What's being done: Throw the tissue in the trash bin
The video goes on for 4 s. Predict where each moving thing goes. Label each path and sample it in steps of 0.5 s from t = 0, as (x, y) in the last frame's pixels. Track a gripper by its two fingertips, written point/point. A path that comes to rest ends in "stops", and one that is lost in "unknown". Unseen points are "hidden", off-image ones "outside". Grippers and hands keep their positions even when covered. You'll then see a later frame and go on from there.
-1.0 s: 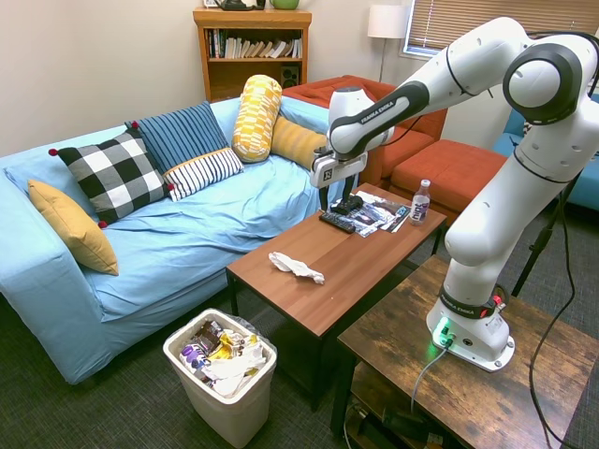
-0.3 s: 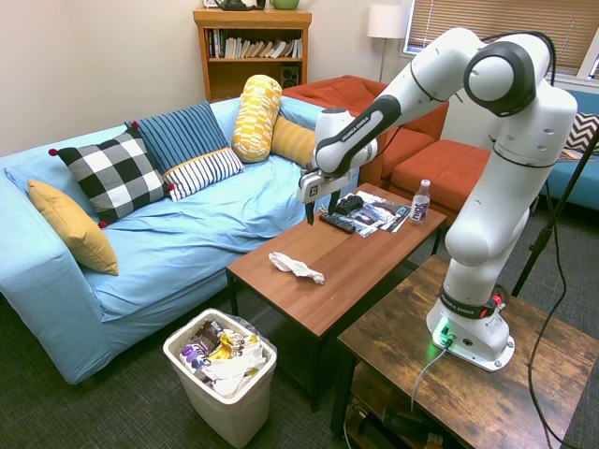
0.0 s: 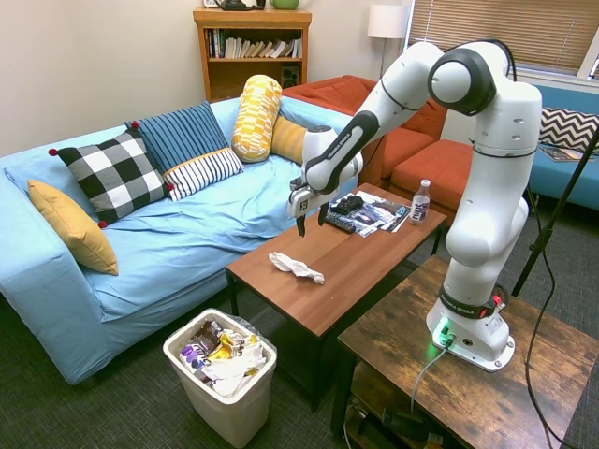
crumpled white tissue: (296, 268) (296, 268) (296, 268) (296, 268) (296, 266) (297, 264) (279, 250) (242, 275) (227, 321)
robot gripper: (302, 237)/(320, 225) (295, 262)/(312, 249) (291, 274)/(307, 261) (293, 274)/(306, 263) (296, 270)/(304, 263) (298, 266)/(302, 263) (281, 250)/(284, 249) (244, 275)/(247, 274) (229, 318)/(232, 316)

